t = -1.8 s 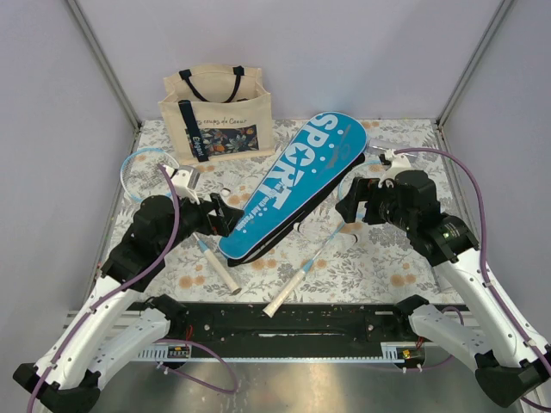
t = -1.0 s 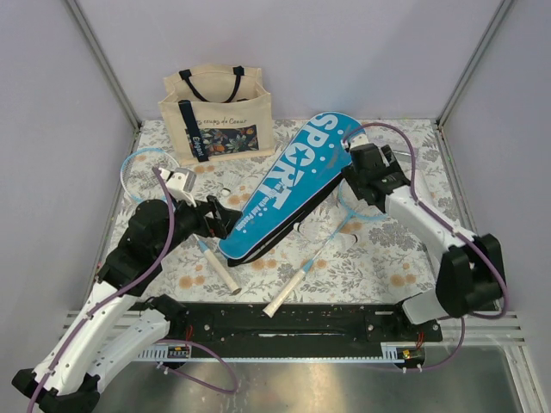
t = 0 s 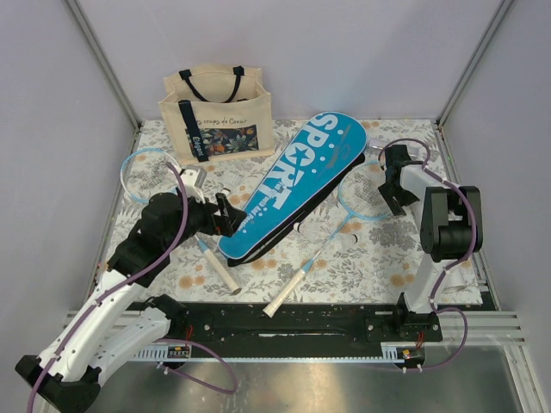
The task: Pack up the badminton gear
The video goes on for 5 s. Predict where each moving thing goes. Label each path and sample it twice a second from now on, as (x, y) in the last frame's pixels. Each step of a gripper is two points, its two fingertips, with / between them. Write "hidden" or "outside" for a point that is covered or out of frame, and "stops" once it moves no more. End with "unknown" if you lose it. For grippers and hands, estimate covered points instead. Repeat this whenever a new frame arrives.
white shuttlecock tube: (433, 229) (433, 229) (430, 229) (416, 218) (400, 205) (382, 190) (339, 186) (304, 189) (282, 188) (248, 176) (220, 173)
clear tube lid: (453, 286) (453, 286) hidden (424, 280) (405, 272) (381, 263) (324, 264) (293, 270) (284, 267) (281, 245) (281, 221)
robot's left gripper: (219, 206)/(245, 212) (219, 206)/(245, 212) (218, 206)/(245, 212) (217, 206)/(244, 211) (234, 199)/(257, 200) (275, 205)/(293, 204) (301, 195)/(314, 199) (303, 201)/(315, 204) (300, 206)/(308, 204) (263, 183)/(270, 174) (238, 177)/(240, 161)
robot's right gripper: (407, 213)/(431, 199) (412, 214)/(436, 202) (412, 212)/(433, 202) (404, 194)/(426, 187) (376, 187)/(398, 182) (375, 169)/(398, 165) (334, 156)/(350, 158) (293, 154)/(304, 156) (282, 159)/(295, 163) (306, 182)/(319, 180) (298, 212)/(304, 203)

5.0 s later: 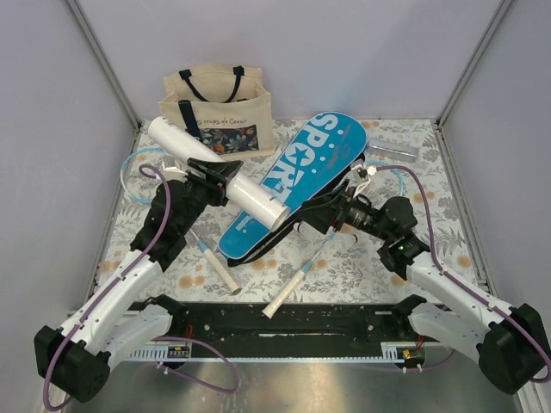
white shuttlecock tube: (219, 174) (208, 180) (202, 183) (190, 186) (190, 194) (194, 200) (212, 205) (214, 208) (218, 209) (223, 206) (226, 203)
clear tube lid: (281, 219) (276, 210) (278, 208) (292, 205) (328, 205) hidden hidden hidden hidden hidden hidden
robot's left gripper: (237, 177)/(239, 161) (228, 182)/(228, 165) (221, 186)/(220, 168) (211, 190)/(211, 171) (209, 200)/(211, 182) (211, 206)/(215, 188) (229, 212)/(233, 192) (231, 216)/(233, 195) (234, 216)/(236, 195) (238, 212)/(241, 192) (246, 210)/(249, 191)
robot's right gripper: (297, 212)/(302, 203) (274, 214)/(276, 212) (276, 209)/(276, 209) (294, 203)/(294, 203) (349, 214)/(349, 214) (387, 252)/(387, 252) (380, 241)/(390, 249) (340, 227)/(358, 230) (336, 236)/(354, 236) (351, 234)/(353, 234) (353, 222)/(353, 222)

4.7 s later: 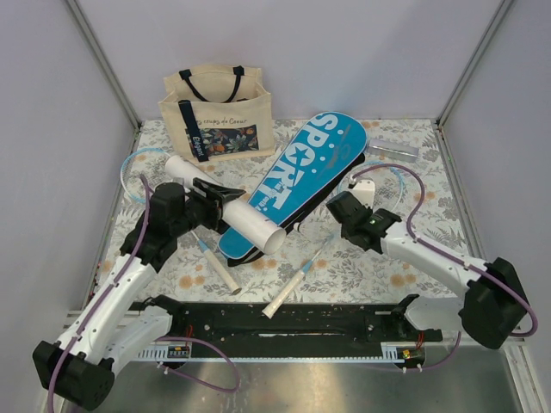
white shuttlecock tube: (226, 205) (226, 202) (227, 200) (228, 198) (225, 198) (223, 199) (223, 199) (221, 199) (218, 200) (214, 202) (204, 205)
white shuttlecock: hidden hidden hidden (308, 222) (306, 225) (301, 228) (287, 227) (278, 223) (272, 220) hidden hidden
robot's left gripper: (241, 211)/(243, 192) (247, 210)/(250, 191) (245, 208)/(247, 188) (243, 204)/(245, 184) (241, 205)/(243, 185) (238, 206)/(241, 186) (239, 205)/(241, 185) (236, 205)/(237, 184) (233, 207)/(234, 187) (231, 209)/(232, 189) (222, 212)/(223, 192)
robot's right gripper: (354, 228)/(354, 228) (341, 219)/(341, 219) (319, 219)/(319, 219) (321, 221)/(321, 221) (310, 223)/(310, 223) (316, 226)/(316, 226) (299, 225)/(299, 225) (284, 215)/(284, 215) (281, 216)/(291, 215) (271, 215)/(282, 215) (294, 210)/(309, 210)

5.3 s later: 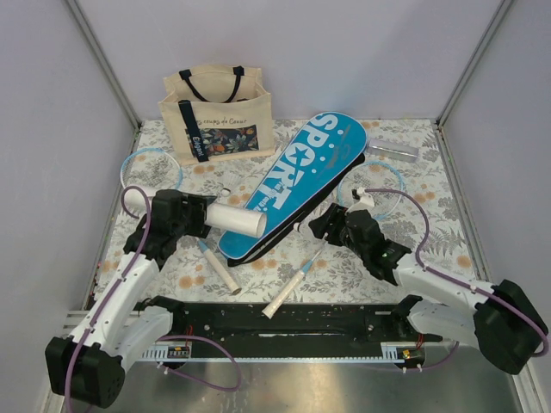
white shuttlecock tube: (195, 212) (194, 215) (192, 213) (193, 210) (194, 209) (196, 209) (195, 209) (189, 208) (186, 214) (173, 203) (158, 200)
white shuttlecock: (307, 230) (307, 230) (307, 213) (302, 219) hidden hidden hidden hidden hidden hidden hidden
robot's left gripper: (213, 218)/(214, 198) (210, 224)/(213, 204) (208, 223)/(210, 202) (209, 217)/(211, 197) (211, 216)/(213, 196) (218, 216)/(218, 196) (217, 215)/(217, 195) (208, 214)/(208, 193) (204, 222)/(206, 202) (194, 208)/(196, 188) (181, 205)/(182, 184)
robot's right gripper: (310, 223)/(325, 227) (306, 230)/(312, 232) (311, 215)/(311, 215) (295, 231)/(295, 231) (267, 222)/(267, 222) (254, 218)/(254, 218) (252, 218)/(258, 217) (279, 218)/(289, 216) (331, 194)/(344, 197) (288, 160)/(300, 162) (237, 155)/(249, 157)

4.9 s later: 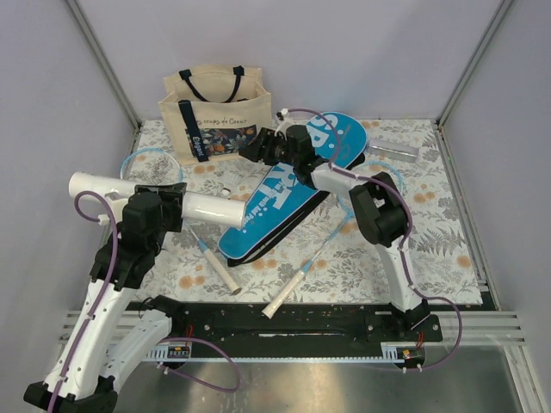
white shuttlecock tube: (158, 200) (160, 200) (159, 200) (162, 200) (175, 204) (181, 207) (182, 207) (184, 207) (186, 207) (185, 205) (185, 200)
white shuttlecock: (229, 184) (229, 184) (231, 186) (233, 188) (257, 191) (281, 194) (271, 198) (260, 203) (252, 206) stops
robot's left gripper: (181, 205)/(182, 185) (183, 206)/(185, 185) (182, 206)/(184, 185) (184, 207)/(186, 186) (196, 211)/(196, 190) (200, 214)/(198, 193) (206, 216)/(204, 194) (209, 216)/(206, 194) (209, 215)/(207, 193) (207, 211)/(204, 189) (207, 206)/(205, 185)
robot's right gripper: (241, 153)/(252, 155) (227, 166)/(239, 169) (229, 177)/(240, 179) (237, 183)/(237, 183) (260, 184)/(260, 184) (289, 192)/(289, 192) (271, 205)/(271, 205) (253, 207)/(253, 207) (250, 209)/(252, 207) (269, 206)/(276, 203) (292, 224)/(301, 224)

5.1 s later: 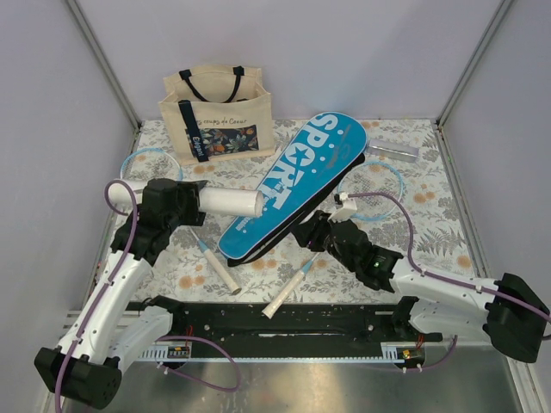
white shuttlecock tube: (185, 198) (187, 192) (183, 182) (179, 177) (169, 175) (157, 175) (159, 172) (152, 170) stops
white shuttlecock: (250, 203) (252, 202) (251, 193) (251, 188) hidden hidden hidden hidden hidden hidden hidden
robot's left gripper: (206, 203)/(204, 182) (207, 198)/(206, 177) (205, 187)/(203, 165) (203, 182)/(200, 160) (193, 183)/(191, 160) (183, 179)/(180, 157) (184, 178)/(183, 156) (177, 175)/(175, 153) stops
robot's right gripper: (292, 228)/(301, 229) (289, 222)/(300, 225) (255, 224)/(267, 227) (203, 222)/(214, 221) (179, 240)/(190, 232) (179, 253)/(187, 242) (179, 257)/(183, 241) (176, 256)/(184, 249) (164, 246)/(175, 247) (166, 255)/(177, 255) (170, 266)/(179, 262)

